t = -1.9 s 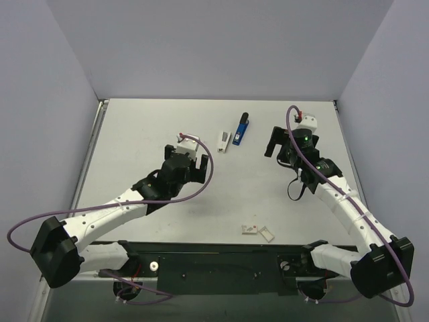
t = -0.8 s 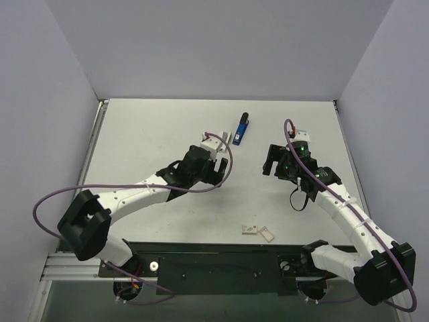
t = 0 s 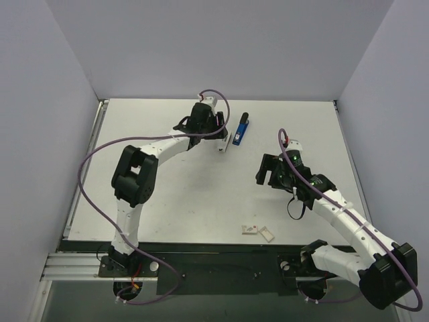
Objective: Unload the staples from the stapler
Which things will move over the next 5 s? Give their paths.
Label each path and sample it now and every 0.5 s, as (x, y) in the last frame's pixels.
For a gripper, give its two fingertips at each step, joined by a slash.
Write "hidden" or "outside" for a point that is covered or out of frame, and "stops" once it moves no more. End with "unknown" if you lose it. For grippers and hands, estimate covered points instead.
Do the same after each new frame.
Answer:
white stapler: (224, 142) (224, 142) (224, 142) (224, 142) (224, 141) (224, 150) (223, 162) (224, 172) (225, 178) (224, 181) (229, 184)
robot's left gripper: (215, 134)/(227, 134) (219, 133)/(230, 133) (215, 134)/(225, 134) (216, 137)/(224, 137) (218, 136)/(221, 136) (212, 144)/(215, 145) (216, 152)/(219, 153) (218, 163)/(221, 164) (222, 168)/(226, 169) (220, 170)/(224, 172) (221, 172)/(226, 174)
robot's right gripper: (257, 177)/(278, 180) (255, 178)/(276, 180) (254, 178)/(275, 180) (253, 178)/(274, 181) (253, 179)/(274, 181) (250, 181)/(271, 182) (242, 183)/(259, 184) (234, 183)/(247, 184) (228, 177)/(240, 180) (230, 173)/(236, 175) (231, 173)/(235, 175)

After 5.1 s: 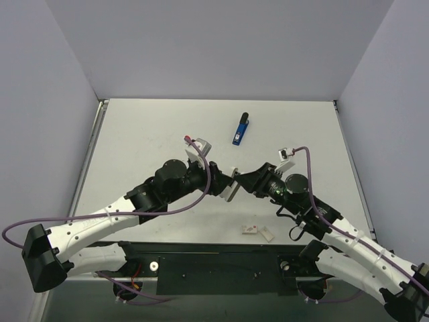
white stapler: (231, 184) (244, 195) (243, 208) (241, 212) (240, 214) (241, 214) (234, 222) (228, 232) stops
robot's left gripper: (221, 172)/(232, 178) (226, 177)/(235, 191) (234, 187)/(236, 204) (237, 191)/(236, 207) (238, 194)/(237, 204) (239, 198)/(238, 204) (232, 203)/(232, 209) (229, 217)/(229, 223) (228, 222)/(228, 228) (228, 225)/(228, 231) (220, 216)/(221, 223)
robot's right gripper: (236, 177)/(240, 178) (250, 186)/(254, 184) (246, 204)/(248, 200) (243, 204)/(245, 199) (243, 206)/(244, 200) (244, 207)/(245, 201) (251, 218)/(255, 201) (237, 216)/(241, 201) (231, 231)/(231, 217) (230, 229)/(230, 226) (237, 230)/(237, 227)

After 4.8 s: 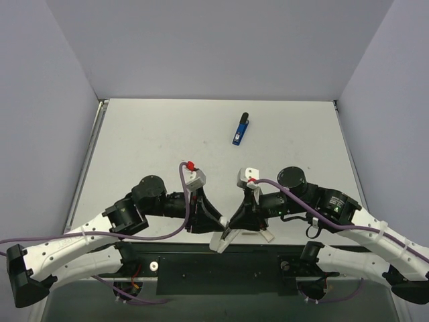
white stapler: (224, 235) (225, 229) (224, 217) (223, 205) (219, 192) (215, 184) (210, 180) (203, 177) stops
robot's left gripper: (224, 219)/(225, 226) (222, 213)/(223, 220) (222, 201)/(225, 207) (220, 188)/(225, 193) (216, 175)/(222, 179) (212, 165)/(217, 167) (210, 159)/(216, 161) (209, 149)/(215, 151) stops
robot's right gripper: (230, 225)/(230, 222) (236, 232)/(237, 226) (240, 204)/(244, 198) (233, 190)/(235, 189) (227, 182)/(228, 181) (219, 183)/(220, 182) (208, 181)/(210, 181) (200, 181)/(202, 181) stops

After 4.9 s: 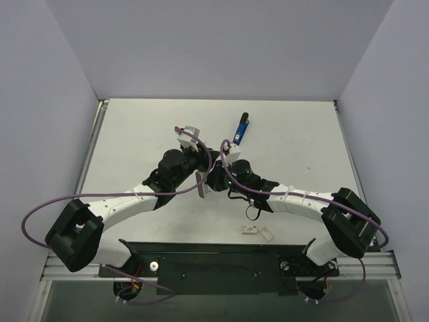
white stapler: (205, 178) (204, 179) (203, 179) (204, 172) (204, 169) (203, 175) (201, 182) (199, 182) (198, 182) (203, 184) (211, 185)
robot's left gripper: (212, 150)/(218, 151) (211, 150)/(218, 152) (210, 152)/(216, 153) (209, 149)/(215, 151) (206, 149)/(211, 151) (205, 156)/(210, 157) (203, 166)/(207, 167) (203, 171)/(206, 172) (204, 171)/(207, 172) (208, 171)/(211, 173) (218, 169)/(222, 172)
robot's right gripper: (203, 178)/(204, 178) (201, 180)/(203, 180) (200, 182)/(202, 182) (211, 173)/(213, 172) (234, 175)/(236, 174) (218, 192)/(220, 192) (207, 186)/(209, 185) (205, 186)/(207, 185) (204, 185)/(205, 183) (209, 186)/(210, 184) (223, 188)/(226, 185)

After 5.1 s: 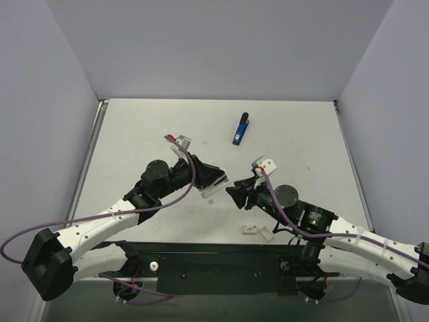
white stapler: (214, 184) hidden hidden hidden hidden (188, 138) stops
robot's left gripper: (219, 168)/(223, 170) (206, 142)/(213, 143) (199, 118)/(205, 118) (189, 116)/(195, 117) (190, 121)/(196, 122) (187, 128)/(197, 130) (178, 115)/(192, 117) (172, 141)/(188, 141) (181, 184)/(196, 186) (185, 186)/(199, 188) (188, 186)/(201, 188)
robot's right gripper: (227, 187)/(234, 182) (236, 192)/(246, 188) (236, 201)/(247, 198) (237, 203)/(248, 199) (235, 205)/(247, 201) (233, 208)/(247, 203) (230, 206)/(245, 200) (222, 203)/(239, 195) (232, 160)/(250, 161) (236, 129)/(252, 135) (235, 122)/(249, 128)

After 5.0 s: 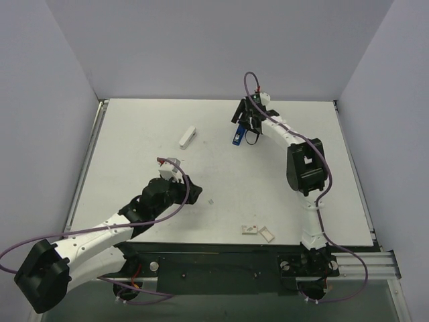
blue and black stapler: (241, 129) (241, 129) (239, 140) (238, 151) (239, 168) (240, 187) (232, 190) (222, 196) stops
robot's left gripper: (188, 186)/(201, 188) (189, 188)/(203, 190) (190, 188)/(203, 190) (189, 185)/(202, 188) (185, 190)/(198, 193) (186, 196)/(199, 198) (187, 196)/(200, 199) (187, 193)/(200, 195) (194, 182)/(209, 185) (210, 172)/(225, 177) (218, 170)/(233, 177)
robot's right gripper: (235, 122)/(248, 128) (234, 126)/(245, 131) (237, 129)/(241, 131) (234, 143)/(240, 144) (235, 170)/(241, 170) (236, 185)/(242, 184) (229, 187)/(234, 189) (214, 196)/(228, 200) (229, 188)/(245, 191) (249, 197)/(267, 198) (250, 200)/(267, 201)

